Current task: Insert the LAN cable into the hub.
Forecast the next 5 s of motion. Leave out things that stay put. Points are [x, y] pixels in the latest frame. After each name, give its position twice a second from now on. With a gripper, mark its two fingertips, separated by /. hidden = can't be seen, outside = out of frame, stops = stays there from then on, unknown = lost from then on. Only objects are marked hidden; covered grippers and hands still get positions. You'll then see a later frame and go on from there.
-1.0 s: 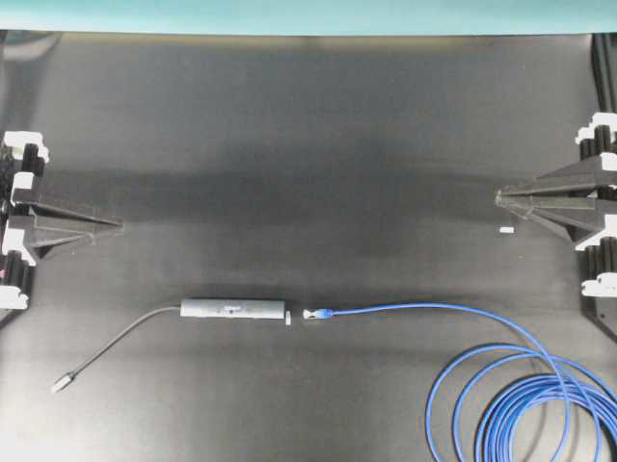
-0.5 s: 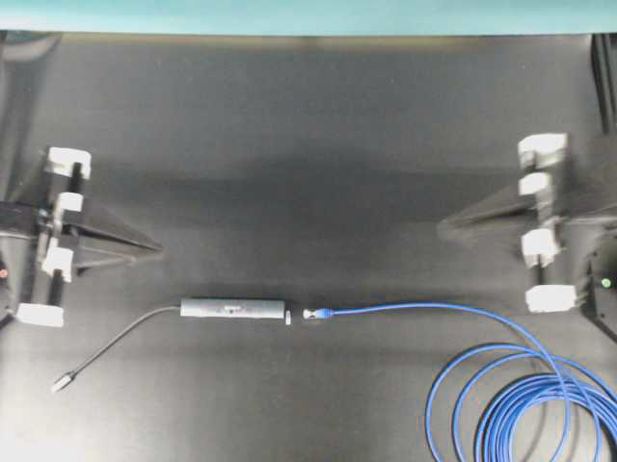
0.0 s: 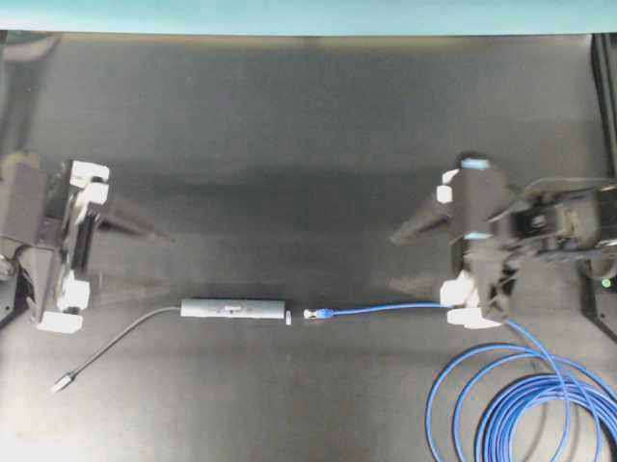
grey USB hub: [233, 309] [233, 309] [233, 309] [233, 309] [233, 309] [226, 306] [219, 293] [218, 294] [218, 294] [220, 293] [223, 292]
blue LAN cable plug: [318, 314] [318, 314] [318, 314] [318, 314] [318, 314] [318, 314] [318, 314] [318, 313] [321, 312] [324, 309] [308, 299]
robot's left gripper: [187, 234]/[179, 282] [222, 250]/[213, 308] [236, 266]/[231, 317] [251, 282]/[245, 331] [247, 297]/[244, 326] [246, 292]/[244, 314] [243, 277]/[241, 300] [241, 279]/[239, 302] [241, 279]/[239, 302] [244, 278]/[242, 302] [249, 278]/[247, 301]
robot's right gripper: [389, 282]/[388, 231] [359, 310]/[356, 244] [356, 313]/[353, 247] [354, 313]/[353, 247] [354, 313]/[353, 248] [351, 316]/[350, 252] [340, 332]/[339, 273] [325, 336]/[325, 280] [329, 321]/[329, 306] [326, 316]/[327, 300] [301, 300]/[302, 284]

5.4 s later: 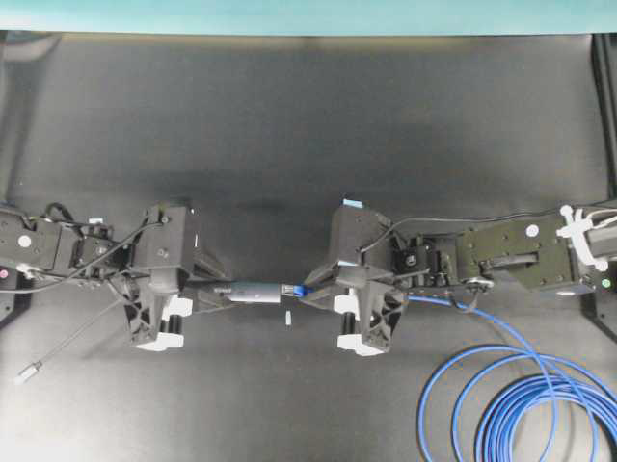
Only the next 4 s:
grey USB hub: [227, 292] [231, 291] [237, 292] [241, 296] [244, 298] [242, 296] [233, 294] [238, 298] [242, 302]
blue LAN cable plug: [295, 291] [294, 293] [296, 299] [298, 303] [299, 304] [297, 302] [291, 300] [295, 301] [300, 303]
robot's left gripper: [249, 277]/[247, 301] [253, 275]/[251, 299] [266, 277]/[263, 301] [271, 280]/[269, 304] [273, 282]/[271, 305] [271, 281]/[268, 305] [259, 280]/[257, 303] [261, 263]/[257, 322] [251, 244]/[245, 308]
robot's right gripper: [296, 298]/[297, 281] [296, 302]/[297, 286] [295, 307]/[295, 290] [294, 309]/[295, 293] [294, 308]/[294, 292] [297, 314]/[297, 283] [324, 339]/[324, 278] [337, 332]/[338, 271] [365, 317]/[364, 250]

